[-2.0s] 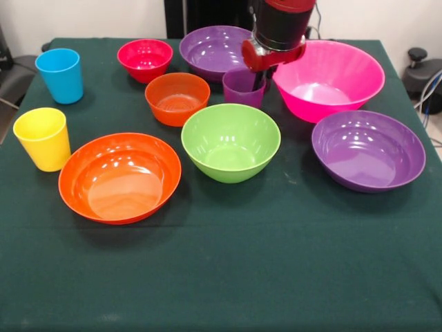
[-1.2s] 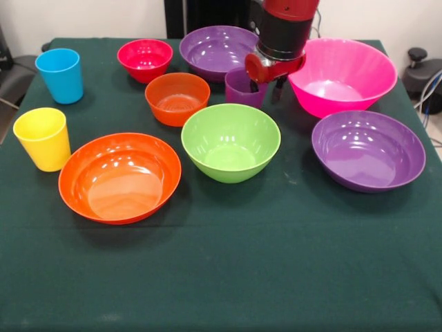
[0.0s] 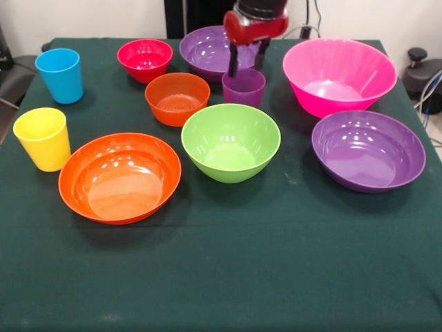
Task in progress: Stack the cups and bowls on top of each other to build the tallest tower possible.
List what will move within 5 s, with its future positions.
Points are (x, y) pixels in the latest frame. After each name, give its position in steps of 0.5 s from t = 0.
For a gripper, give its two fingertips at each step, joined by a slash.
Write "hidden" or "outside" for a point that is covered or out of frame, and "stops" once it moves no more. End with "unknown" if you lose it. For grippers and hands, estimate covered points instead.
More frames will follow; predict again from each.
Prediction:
robot gripper: (231, 76)/(258, 70) (224, 68)/(251, 62) (221, 66)/(249, 61) (206, 56)/(236, 51) (194, 57)/(225, 52) (196, 88)/(227, 82) (204, 115)/(235, 107) (191, 112)/(224, 104) (163, 93)/(199, 87) (139, 86)/(176, 80) (118, 83)/(157, 80)

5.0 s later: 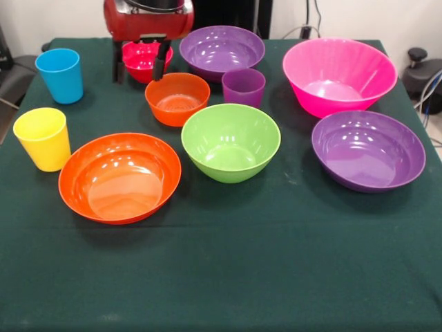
robot gripper: (118, 83)/(157, 80) (109, 77)/(147, 73) (114, 75)/(150, 69) (127, 72)/(161, 65) (138, 79)/(170, 72) (141, 85)/(171, 77) (142, 90)/(171, 82) (143, 93)/(173, 85) (146, 101)/(175, 93) (155, 109)/(183, 100) (159, 119)/(186, 109)

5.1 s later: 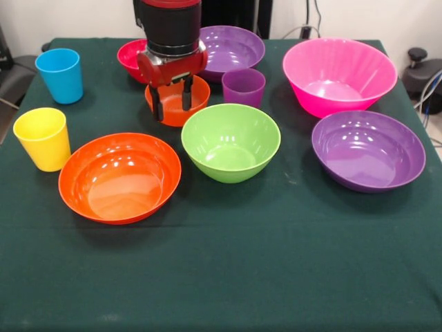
robot gripper: (159, 120)/(186, 110) (159, 127)/(188, 116) (161, 130)/(190, 120) (147, 128)/(177, 119) (109, 122)/(140, 115) (88, 120)/(121, 110) (78, 95)/(109, 86) (100, 76)/(129, 66) (111, 63)/(137, 53) (124, 62)/(148, 52) (137, 63)/(160, 52)

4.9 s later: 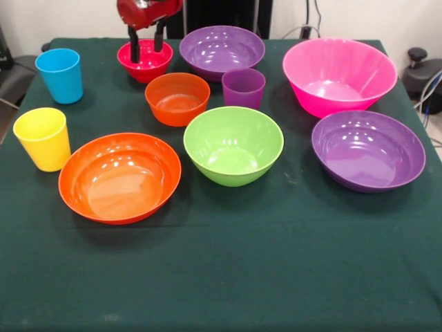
robot gripper: (135, 62)/(158, 52) (140, 64)/(164, 53) (142, 67)/(166, 57) (135, 69)/(160, 59) (133, 74)/(158, 64) (139, 79)/(162, 66) (139, 82)/(161, 67) (135, 81)/(157, 67) (116, 75)/(142, 64) (100, 70)/(129, 64) (89, 65)/(119, 62)

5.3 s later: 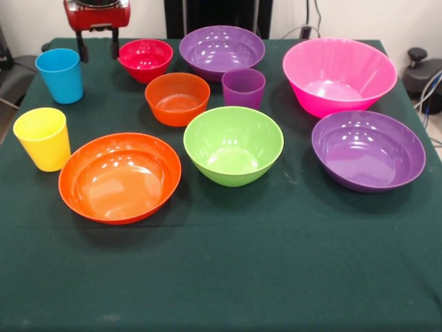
robot gripper: (85, 62)/(115, 59) (90, 60)/(121, 57) (111, 60)/(140, 58) (128, 58)/(157, 55) (150, 64)/(179, 61) (160, 72)/(188, 68) (160, 80)/(188, 75) (153, 74)/(182, 71) (142, 64)/(172, 61) (148, 63)/(178, 59) (160, 69)/(190, 65)

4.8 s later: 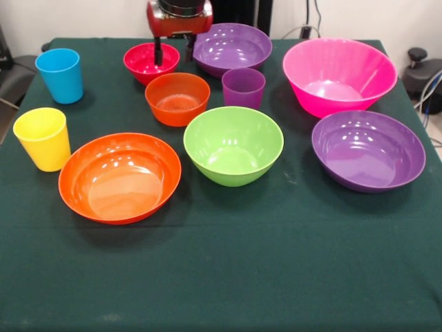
robot gripper: (158, 66)/(189, 62) (162, 74)/(193, 71) (150, 82)/(182, 80) (152, 95)/(184, 93) (153, 108)/(184, 106) (151, 113)/(184, 111) (146, 109)/(179, 108) (141, 106)/(175, 105) (139, 110)/(172, 109) (136, 111)/(168, 109) (119, 105)/(152, 104)

